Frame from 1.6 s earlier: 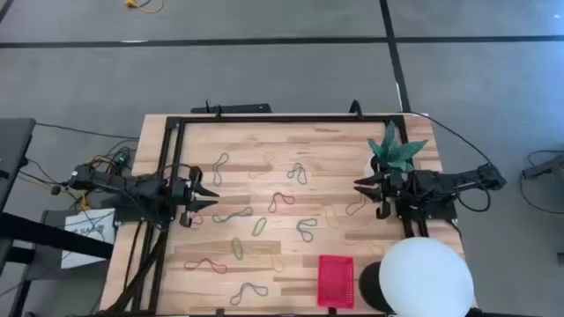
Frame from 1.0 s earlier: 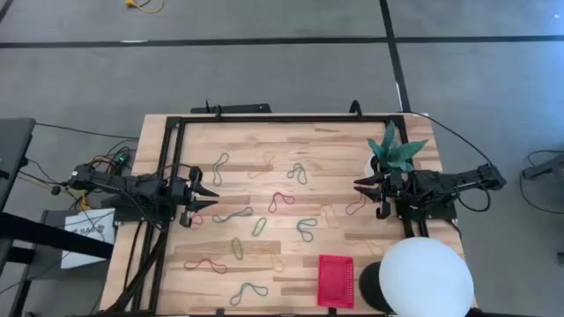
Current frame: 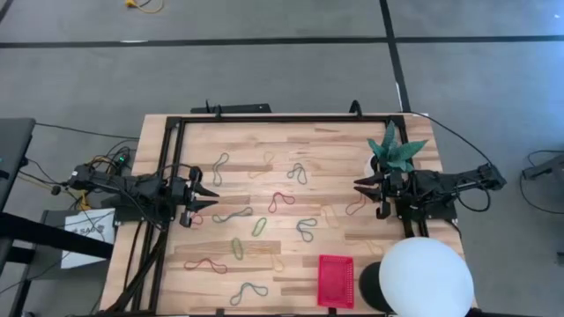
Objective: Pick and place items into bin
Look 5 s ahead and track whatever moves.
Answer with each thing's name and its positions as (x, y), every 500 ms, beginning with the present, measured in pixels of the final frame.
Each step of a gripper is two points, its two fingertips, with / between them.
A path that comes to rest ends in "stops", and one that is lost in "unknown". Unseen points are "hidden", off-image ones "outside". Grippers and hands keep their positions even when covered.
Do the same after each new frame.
robot's left gripper: (219, 197)/(218, 202) (219, 198)/(218, 203) (219, 199)/(218, 203) (219, 196)/(218, 200) (215, 202)/(214, 207) (214, 202)/(213, 206) (217, 196)/(216, 200) (218, 189)/(219, 193) (216, 183)/(217, 187) stops
robot's right gripper: (354, 187)/(354, 183) (354, 187)/(354, 183) (354, 187)/(354, 183) (353, 181)/(354, 177) (352, 182)/(352, 178) (352, 176)/(352, 172) (352, 181)/(352, 176) (353, 178)/(352, 175) (349, 184)/(349, 181) (353, 204)/(354, 201) (353, 213)/(354, 209)

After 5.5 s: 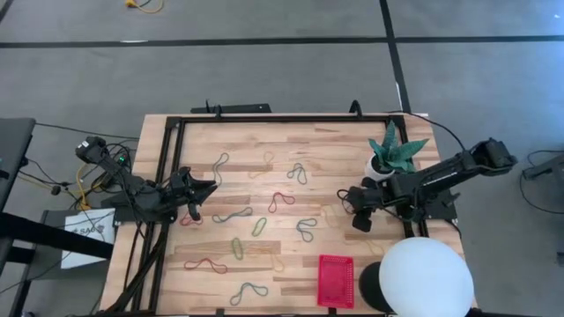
red rubber band: hidden hidden hidden hidden hidden hidden (324, 251) (328, 273) stops
robot's right gripper: (353, 212)/(354, 208) (351, 214)/(352, 210) (350, 216)/(351, 212) (352, 219)/(352, 215) (349, 216)/(349, 216) (332, 225)/(332, 225) (333, 260)/(333, 260) (346, 279)/(346, 279) (348, 285)/(348, 285) (330, 279)/(330, 279) (333, 280)/(333, 280)

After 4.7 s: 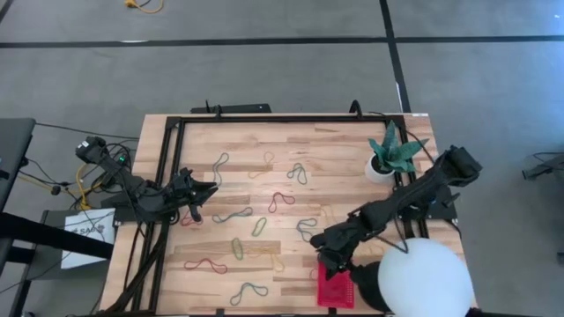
red rubber band: (322, 276) (328, 272) (332, 270) stops
yellow rubber band: (368, 246) (368, 246) (368, 246) (368, 246) (368, 246) (368, 246) (368, 246) (368, 246) (368, 246) hidden (330, 246)
robot's right gripper: (328, 281)/(328, 281) (329, 274)/(329, 274) (329, 270)/(327, 266) (327, 258)/(325, 254) (335, 255)/(333, 250) (339, 231)/(338, 226) (352, 231)/(351, 227) (352, 240)/(351, 236) (350, 235)/(350, 235) (343, 229)/(343, 229) (327, 213)/(327, 213)

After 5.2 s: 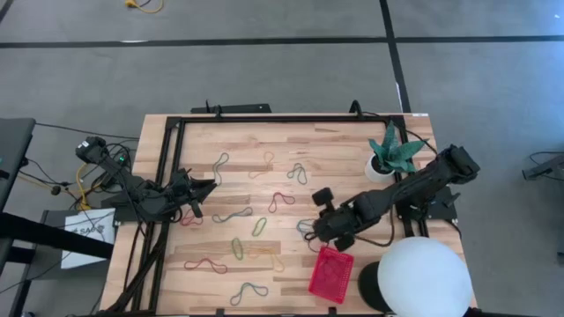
yellow rubber band: (330, 246) (324, 259) (326, 271) (327, 274) (326, 271) stops
robot's right gripper: (319, 222)/(319, 222) (322, 261)/(322, 260) (339, 278)/(339, 278) (344, 276)/(344, 276) (342, 272)/(342, 272) (336, 265)/(335, 264) (329, 265)/(327, 264) (330, 266)/(330, 266) (301, 248)/(301, 248) (304, 249)/(304, 249) (310, 254)/(310, 254)

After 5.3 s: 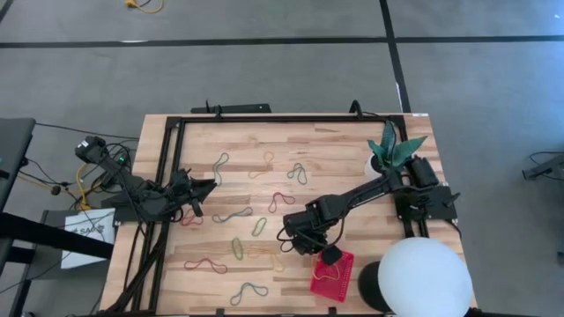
robot's left gripper: (215, 181)/(217, 184) (215, 181)/(217, 184) (215, 181)/(217, 184) (215, 181)/(217, 185) (215, 181)/(217, 185) (215, 182)/(217, 185) (218, 186)/(219, 189) (214, 168)/(216, 171) (222, 173)/(226, 175) (216, 159)/(220, 161) (219, 163)/(223, 165)
robot's right gripper: (311, 255)/(311, 255) (314, 261)/(314, 261) (319, 261)/(318, 260) (321, 263)/(320, 263) (325, 267)/(325, 266) (325, 261)/(325, 261) (313, 238)/(313, 238) (327, 175)/(327, 175) (327, 171)/(327, 171) (321, 168)/(321, 168) (309, 166)/(309, 166)

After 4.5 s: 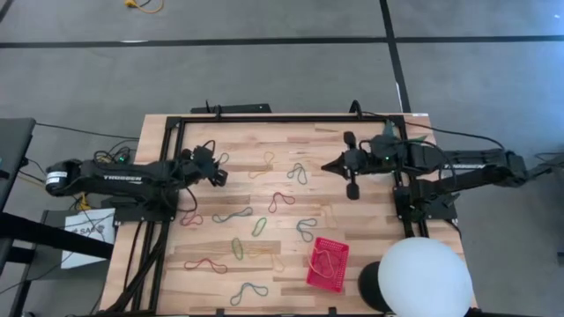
dark green rubber band: (219, 168) (219, 168) (219, 170) (219, 171) hidden hidden (317, 250) (321, 259) stops
robot's left gripper: (216, 159)/(220, 161) (219, 163)/(223, 165) (213, 163)/(220, 166) (217, 165)/(218, 166) (254, 171)/(254, 171) (293, 200)/(293, 200) (323, 235)/(323, 235) (325, 251)/(325, 251) (325, 250)/(325, 251) (317, 251)/(317, 257) (300, 239)/(301, 243)
robot's right gripper: (321, 168)/(321, 168) (309, 166)/(309, 166) (304, 163)/(304, 163) (305, 165)/(305, 165) (305, 164)/(305, 164) (309, 173)/(309, 173) (309, 190)/(309, 190) (314, 215)/(314, 215) stops

